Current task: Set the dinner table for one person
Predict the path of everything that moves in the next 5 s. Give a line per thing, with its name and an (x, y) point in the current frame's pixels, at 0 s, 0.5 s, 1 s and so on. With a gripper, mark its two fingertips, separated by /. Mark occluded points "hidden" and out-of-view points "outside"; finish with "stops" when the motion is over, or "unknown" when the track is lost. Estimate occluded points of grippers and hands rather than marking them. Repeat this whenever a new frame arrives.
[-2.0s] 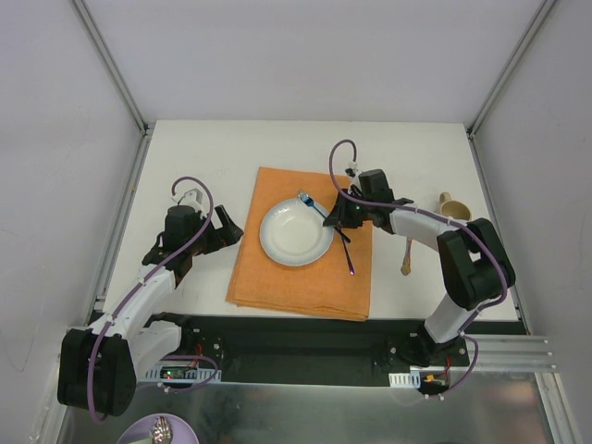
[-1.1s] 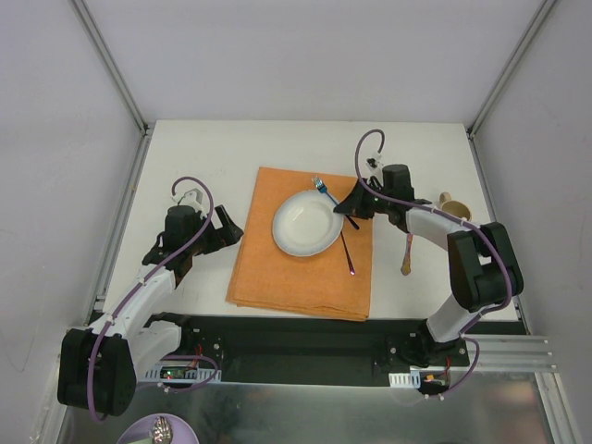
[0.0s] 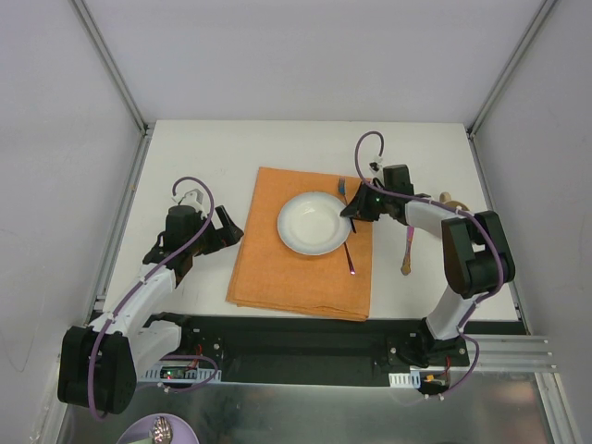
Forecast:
robot's right gripper: (342, 215)/(345, 216) (344, 217)/(349, 218) (347, 217)/(352, 218) (356, 211)/(365, 213) (347, 212)/(355, 215) (338, 222)/(345, 225) (334, 220)/(335, 220) (334, 219)/(337, 220) (335, 220)/(340, 222) (334, 216)/(334, 216) (335, 209)/(335, 209)

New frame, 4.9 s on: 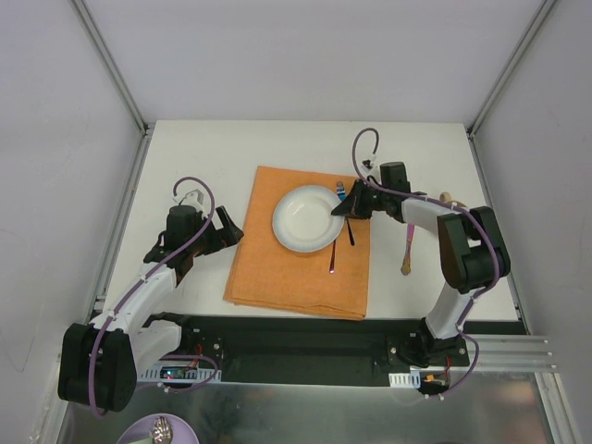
white plate: (308, 218) (318, 204) (331, 192) (349, 181) (370, 166) (382, 160) (390, 158) (397, 156) (402, 151) stops
blue fork: (346, 213) (346, 213) (346, 213) (341, 209) (350, 193) (347, 173) (351, 168) (356, 170) stops
robot's right gripper: (333, 213)/(334, 213) (343, 201)/(344, 201) (355, 193)/(356, 193) (374, 185)/(374, 185) (394, 172)/(394, 172) (405, 167)/(405, 167) (413, 165)/(413, 166) (416, 163)/(417, 163) (423, 159)/(423, 160) (428, 160)/(428, 161) (427, 163)/(427, 165)

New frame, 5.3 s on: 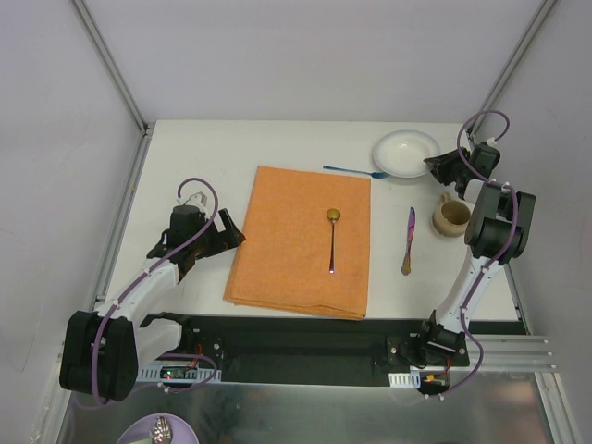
robot's right gripper: (426, 160)/(428, 165) (425, 160)/(428, 168) (427, 163)/(430, 172) (434, 168)/(438, 178) (446, 146)/(452, 156) (393, 154)/(400, 162) (377, 173)/(387, 180) (381, 184)/(391, 192) (381, 177)/(390, 184) (379, 172)/(389, 180) (382, 175)/(384, 176)

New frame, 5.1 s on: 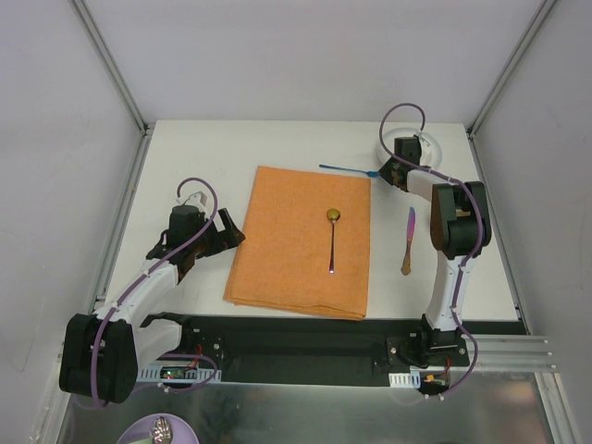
blue fork: (353, 170) (350, 172) (350, 155) (323, 158) (283, 174) (234, 228) (215, 266) (214, 277) stops
robot's left gripper: (217, 244)/(244, 235) (217, 244)/(244, 235) (218, 244)/(244, 235) (214, 239)/(240, 230) (175, 203)/(200, 186) (171, 196)/(194, 180) (172, 195)/(195, 180) (174, 201)/(197, 187) (181, 210)/(204, 197) stops
robot's right gripper: (383, 174)/(383, 174) (379, 174)/(379, 174) (380, 157)/(380, 157) (365, 146)/(365, 146) (313, 168)/(313, 168) (251, 211)/(251, 211) (231, 240)/(232, 239) (229, 240)/(242, 237) (277, 205)/(295, 202) (327, 238)/(350, 235) (328, 239)/(346, 236)

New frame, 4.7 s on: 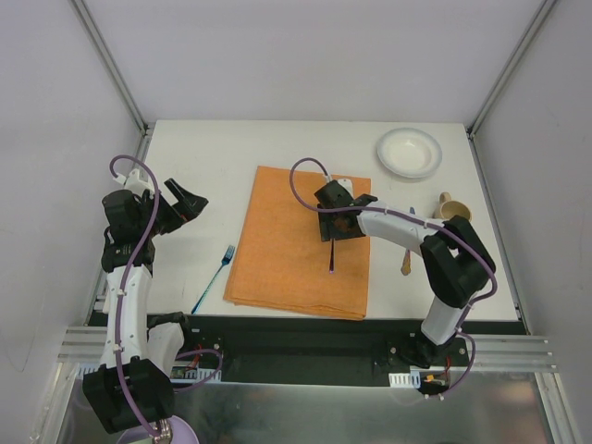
gold and purple spoon: (333, 241) (336, 241) (353, 239) (387, 240) (385, 247) (384, 247) (384, 247) (385, 248) (389, 250) (392, 251) (395, 252)
orange cloth placemat: (303, 242) (303, 242) (303, 242) (303, 242) (303, 242) (303, 242) (303, 242) (305, 250) (311, 272) (314, 284) (315, 286)
robot's right gripper: (330, 237)/(352, 234) (335, 236)/(335, 236) (353, 232)/(353, 232) (390, 236)/(390, 236) (385, 238)/(397, 241) (372, 226)/(388, 228) (288, 179)/(304, 177) (288, 204)/(302, 201) (298, 232)/(313, 226) (305, 246)/(320, 239) (278, 202)/(294, 198)

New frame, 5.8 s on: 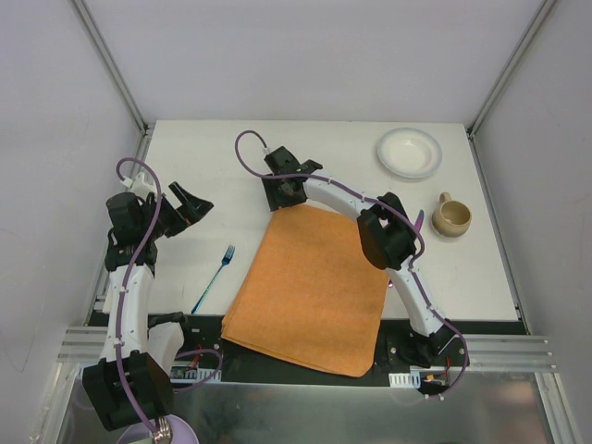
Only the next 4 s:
robot's left gripper: (190, 214)/(210, 202) (190, 215)/(211, 203) (191, 216)/(211, 203) (198, 214)/(216, 202) (229, 217)/(246, 206) (264, 202)/(286, 197) (264, 195)/(288, 194) (278, 207)/(300, 209) (287, 209)/(299, 210)
robot's right gripper: (275, 209)/(291, 205) (284, 210)/(285, 210) (297, 212)/(297, 212) (318, 207)/(318, 207) (364, 219)/(364, 219) (382, 240)/(382, 240) (381, 244)/(381, 244) stops

